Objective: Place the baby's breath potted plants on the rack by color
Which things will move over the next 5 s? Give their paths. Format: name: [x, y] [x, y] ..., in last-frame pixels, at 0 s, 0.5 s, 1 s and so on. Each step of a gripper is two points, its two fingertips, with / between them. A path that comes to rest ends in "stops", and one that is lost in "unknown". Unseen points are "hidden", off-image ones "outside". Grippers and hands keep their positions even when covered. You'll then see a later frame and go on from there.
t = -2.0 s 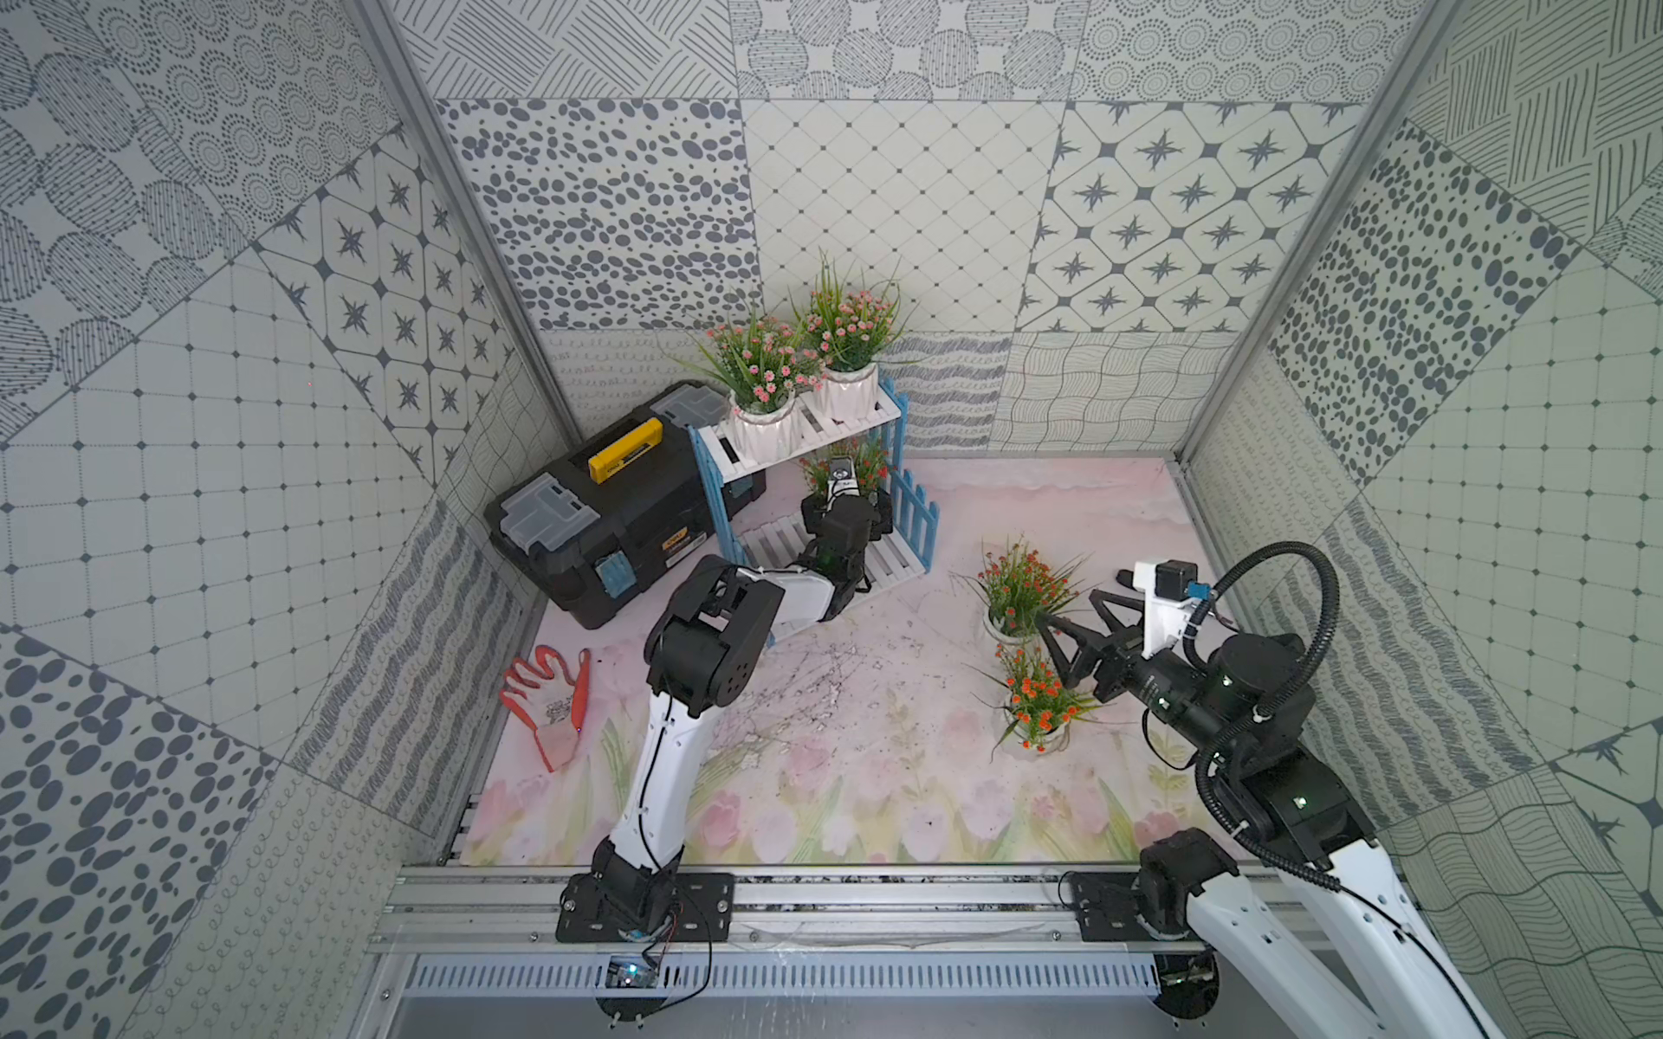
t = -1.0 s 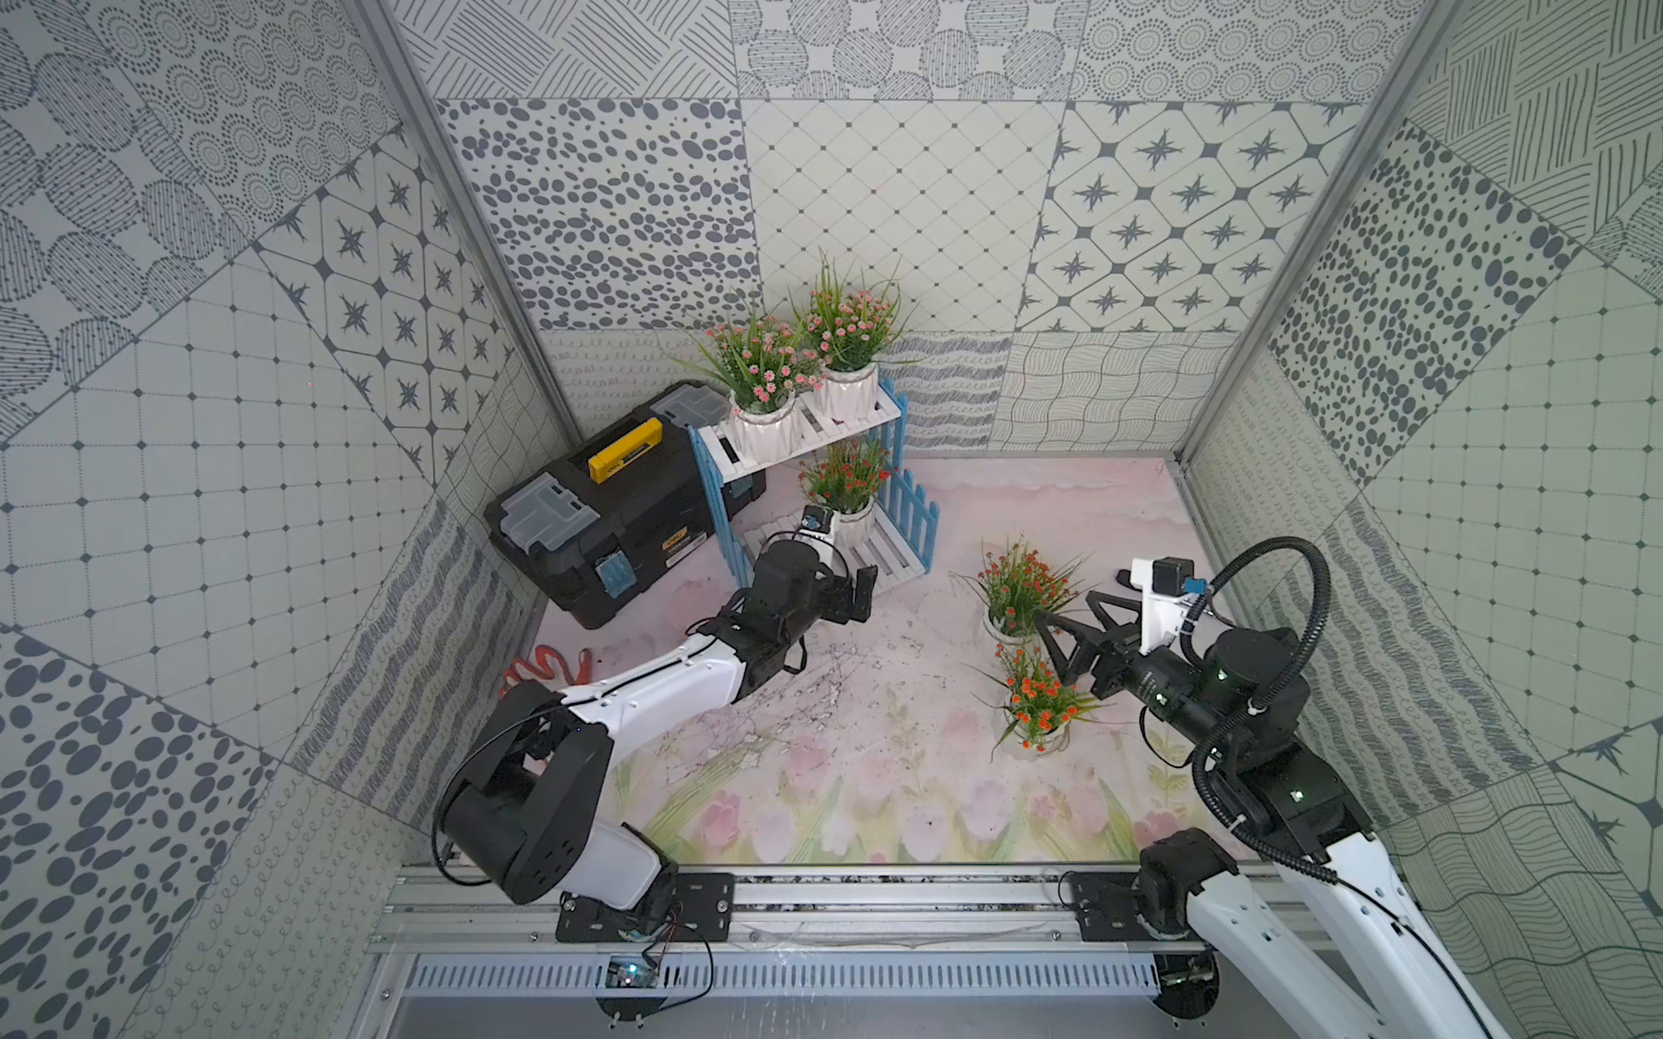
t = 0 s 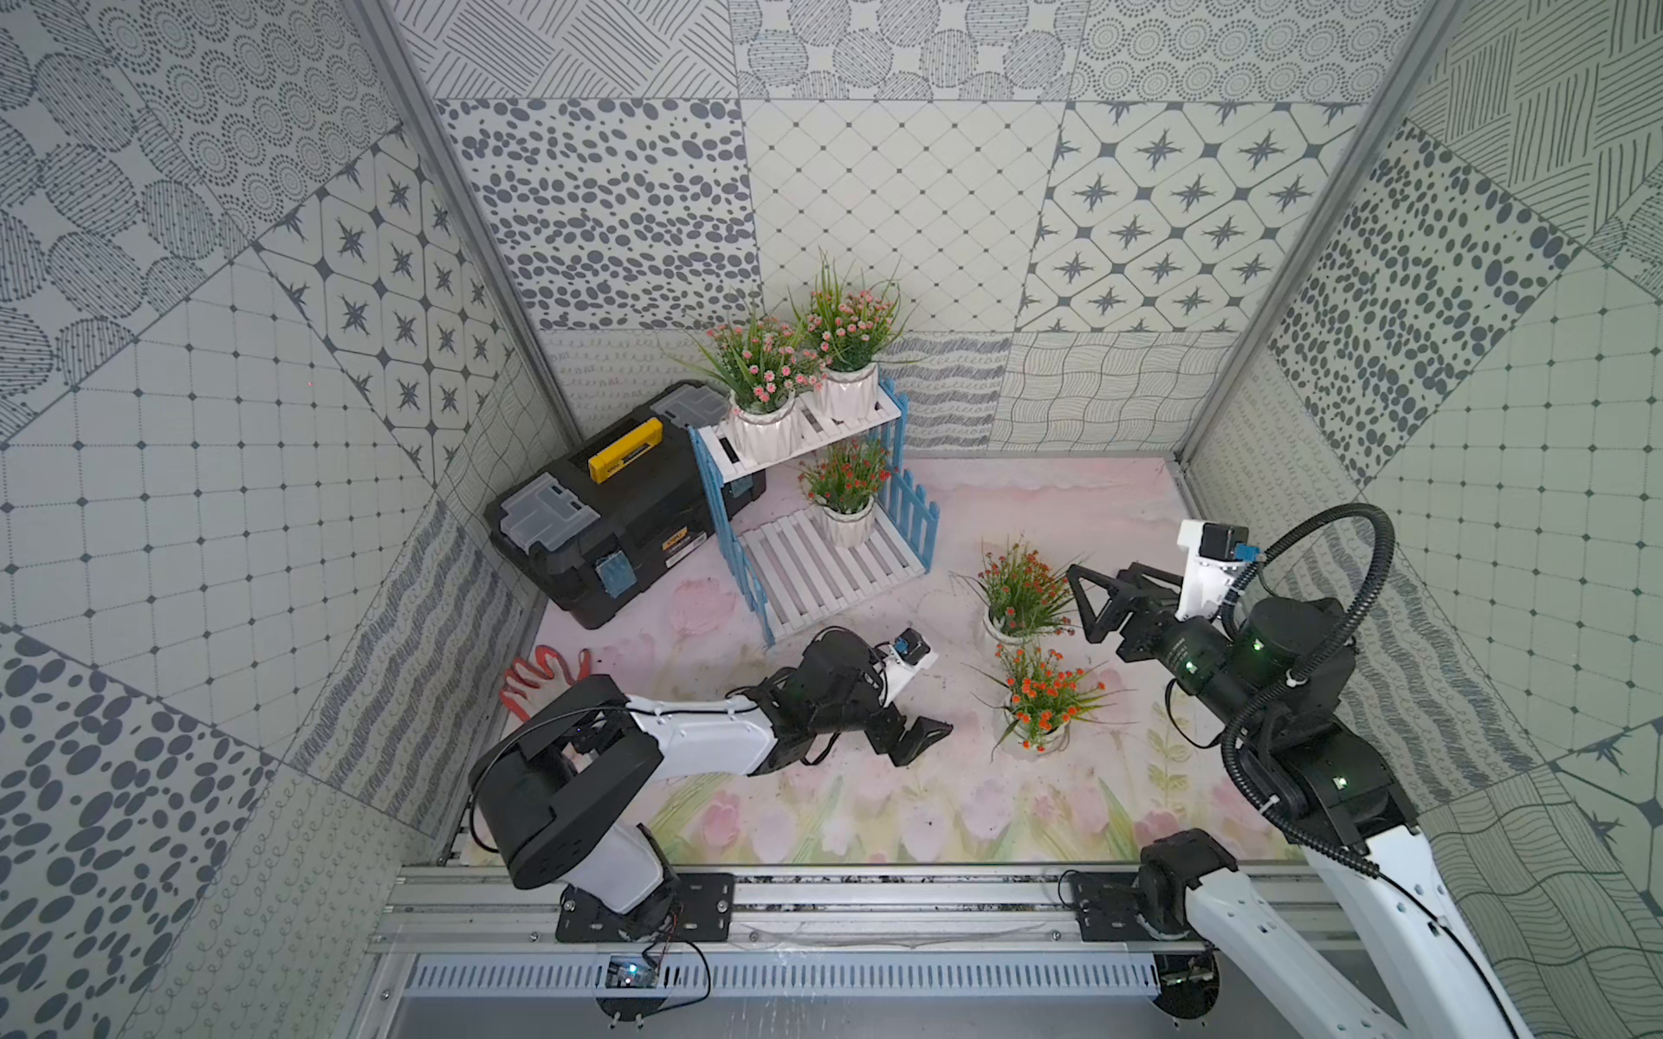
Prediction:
orange flower potted plant: [1042, 704] [1042, 704] [1043, 704] [1048, 701] [1050, 702] [1053, 703] [1055, 699] [1052, 699] [1029, 688] [980, 668] [930, 622]
robot's left gripper: [916, 677]/[951, 730] [986, 696]/[1008, 764] [1015, 692]/[1034, 761] [1018, 676]/[1039, 742] [1039, 671]/[1057, 738] [1057, 681]/[1071, 747] [1063, 677]/[1077, 734] [1058, 675]/[1076, 731] [1026, 661]/[1054, 713] [969, 645]/[1006, 692] [912, 607]/[960, 641]

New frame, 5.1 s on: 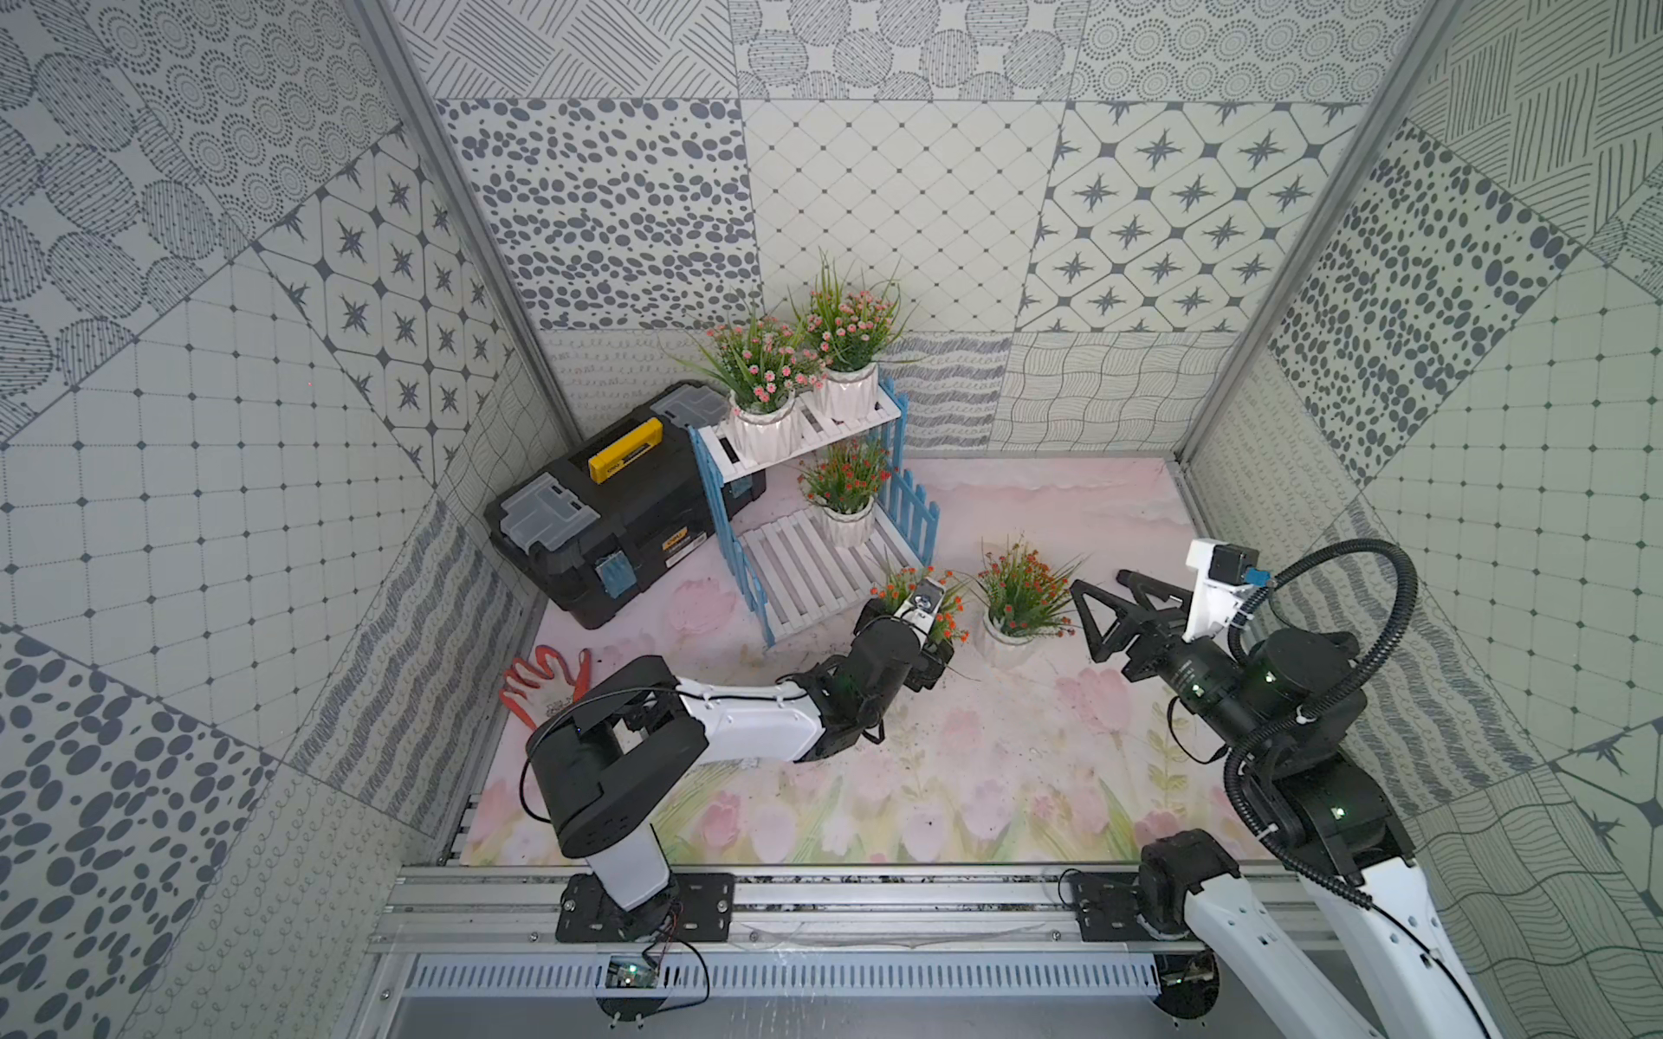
orange flower potted plant: [920, 613] [873, 569] [829, 540] [806, 525] [788, 520] [773, 517] stops
robot's left gripper: [899, 598]/[948, 629] [850, 558]/[904, 575] [806, 539]/[859, 544] [783, 527]/[833, 523] [767, 522]/[815, 510] [751, 524]/[796, 505] [745, 537]/[792, 512] [756, 538]/[807, 515] [763, 542]/[817, 522] [757, 550]/[808, 525] [753, 571]/[800, 539]

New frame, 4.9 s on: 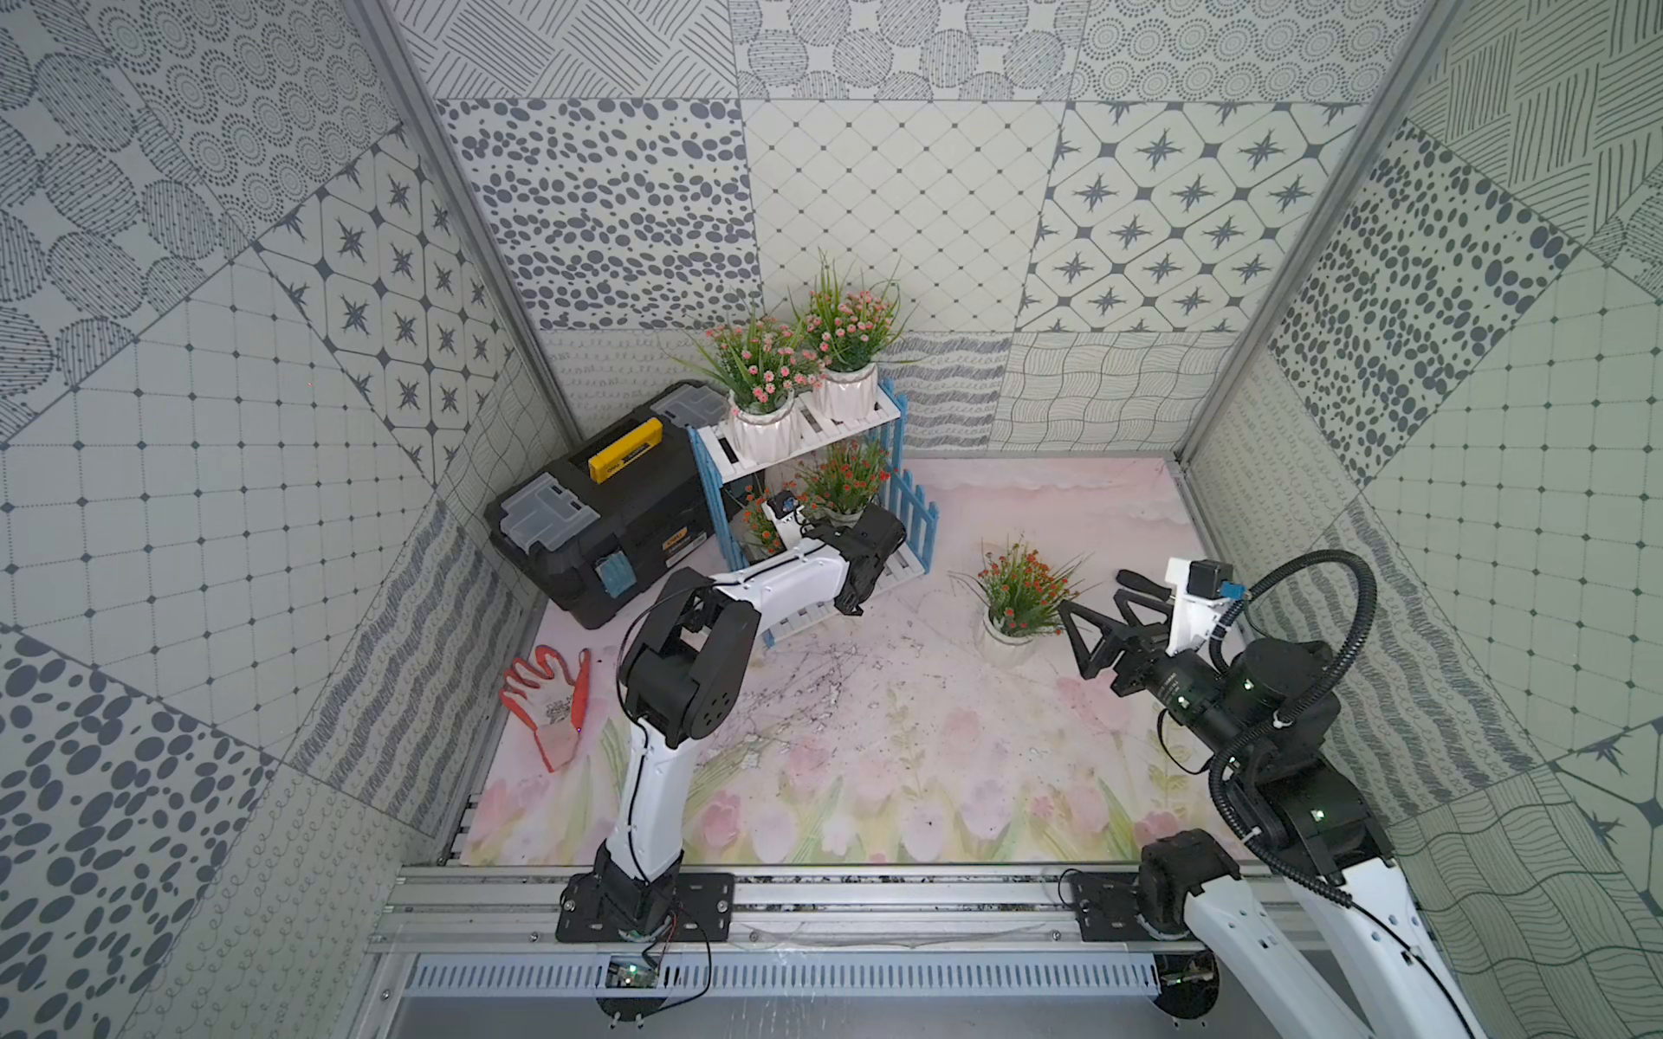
robot's left gripper: [751, 566]/[798, 534] [764, 579]/[813, 550] [774, 590]/[825, 566] [801, 619]/[857, 607] [827, 610]/[872, 611] [835, 590]/[875, 592] [827, 572]/[866, 573] [810, 563]/[847, 561] [804, 555]/[852, 552] [836, 535]/[898, 536] [836, 539]/[899, 541]
robot's right gripper: [1061, 603]/[1114, 595] [1062, 605]/[1115, 595] [1064, 608]/[1117, 598] [1063, 609]/[1117, 600] [1060, 611]/[1114, 603] [1062, 615]/[1116, 607] [1065, 614]/[1119, 605] [1065, 614]/[1119, 606] [1062, 621]/[1116, 615] [1021, 649]/[1081, 641] [994, 683]/[1056, 677]

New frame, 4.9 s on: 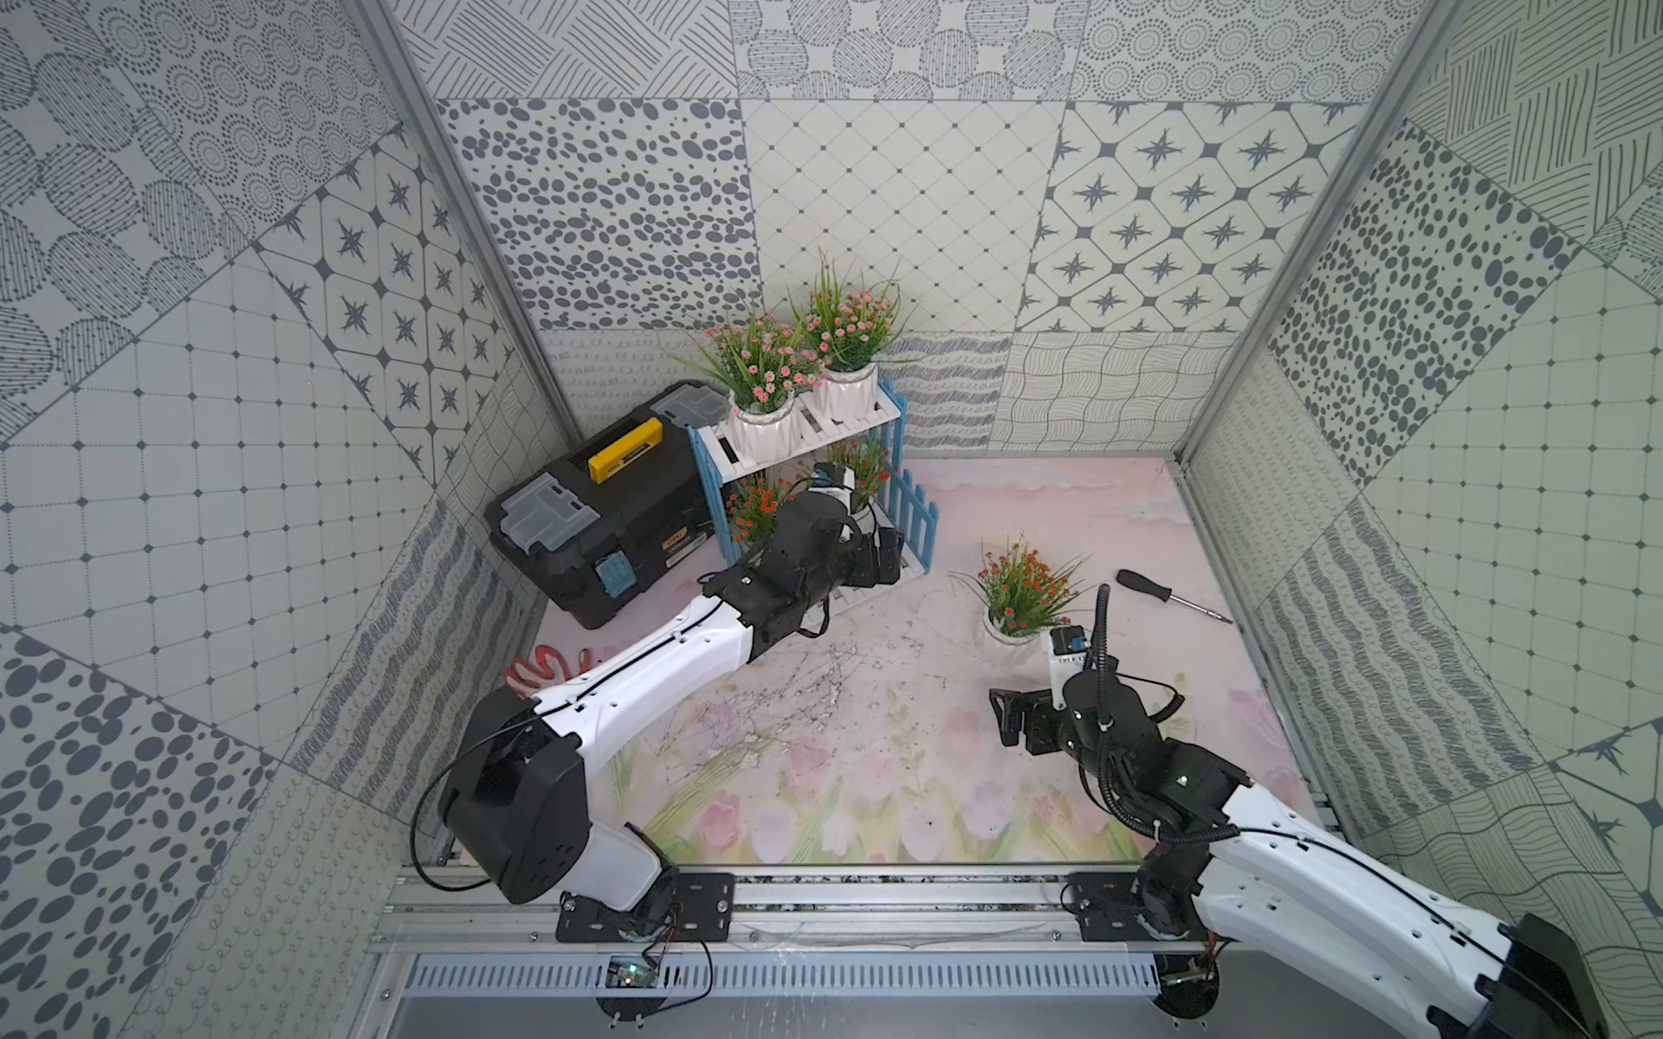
red flower potted plant: [1019, 597] [1019, 597] [1019, 597] [1019, 597] [1013, 595] [1006, 582] [994, 572] [971, 560] [921, 547] [869, 529] [836, 526]
robot's left gripper: [839, 535]/[902, 537] [828, 556]/[890, 557] [826, 566]/[887, 568] [824, 577]/[884, 580] [829, 576]/[888, 581] [831, 573]/[890, 578] [831, 572]/[890, 577] [829, 569]/[888, 574] [813, 539]/[872, 545] [773, 502]/[841, 508] [757, 528]/[828, 535]
robot's right gripper: [993, 691]/[1055, 682] [987, 670]/[1049, 664] [982, 655]/[1045, 650] [982, 636]/[1044, 635] [975, 621]/[1036, 622] [971, 604]/[1030, 605] [970, 606]/[1025, 605] [952, 603]/[1006, 590] [883, 587]/[931, 564] [838, 573]/[881, 550] [807, 577]/[849, 550]

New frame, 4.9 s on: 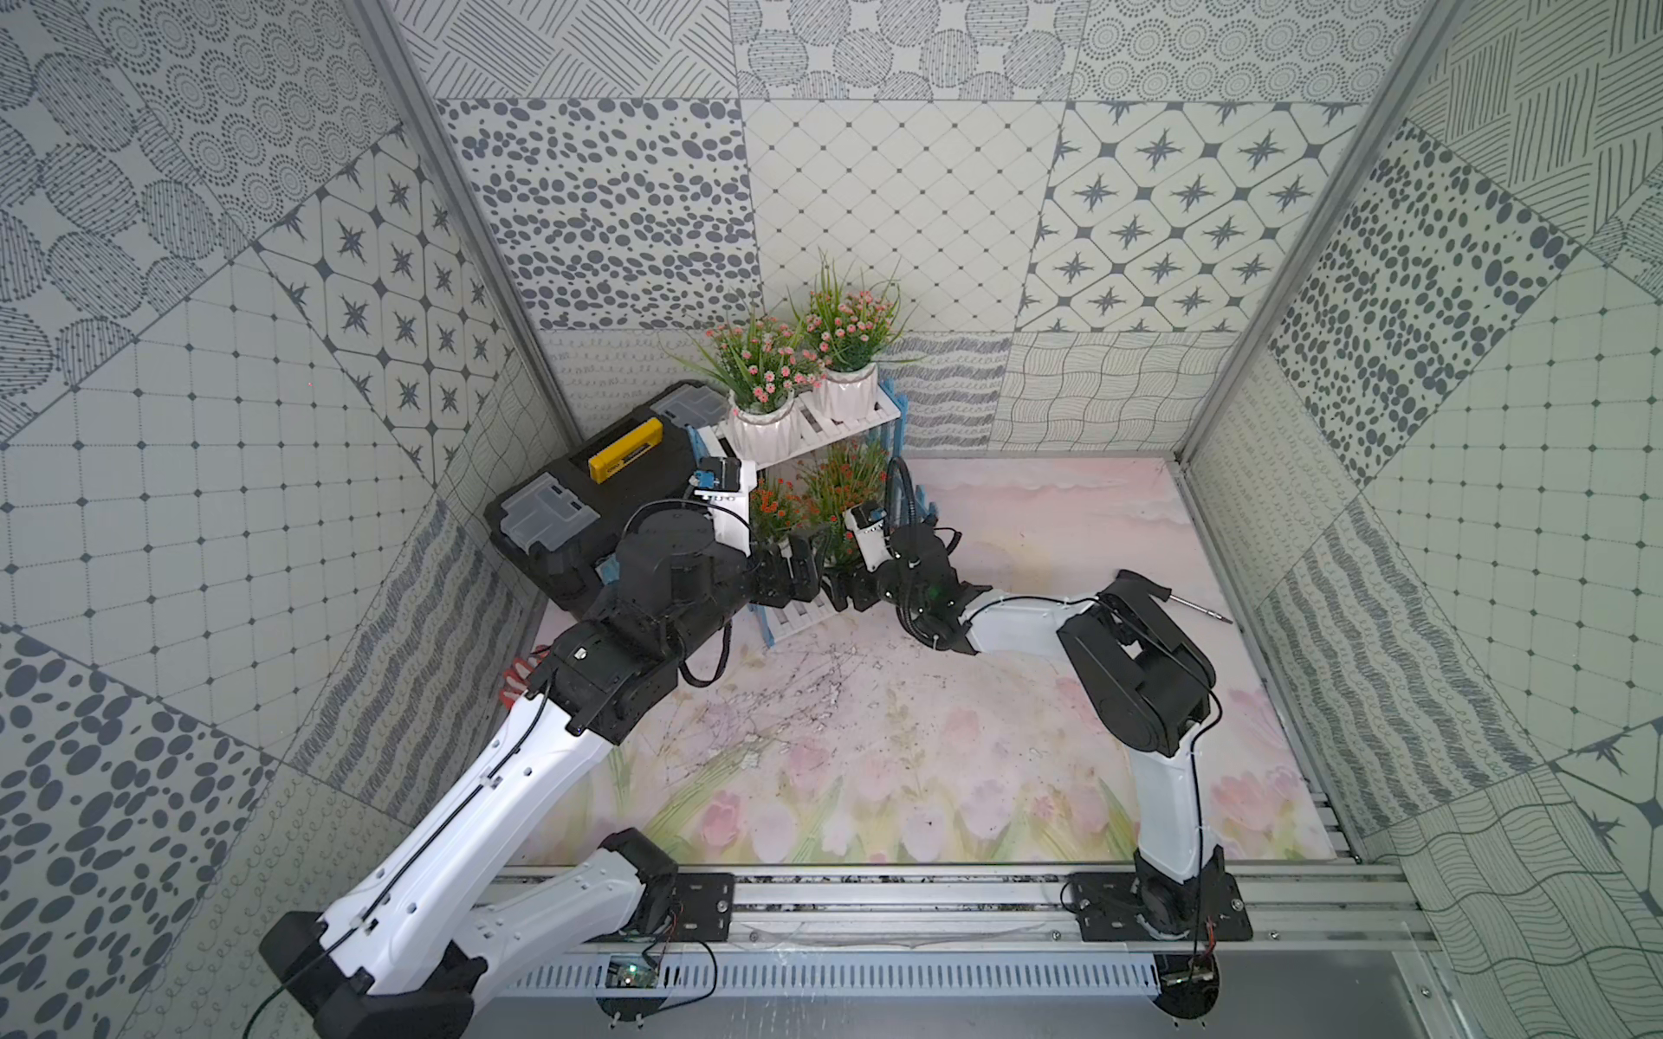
robot's left gripper: [758, 522]/[828, 530] [757, 540]/[827, 547] [756, 544]/[826, 550] [752, 550]/[822, 556] [751, 549]/[820, 555] [740, 545]/[810, 548] [632, 584]/[703, 558] [630, 630]/[694, 615] [655, 643]/[717, 640] [656, 611]/[717, 609] [651, 606]/[712, 602]
robot's right gripper: [812, 572]/[854, 546] [802, 577]/[844, 548] [801, 577]/[846, 546] [802, 579]/[847, 548] [809, 564]/[856, 531] [893, 518]/[952, 484] [1063, 533]/[1137, 532] [1084, 584]/[1151, 595] [1101, 586]/[1167, 598] [1079, 602]/[1138, 610] [1056, 584]/[1115, 584]

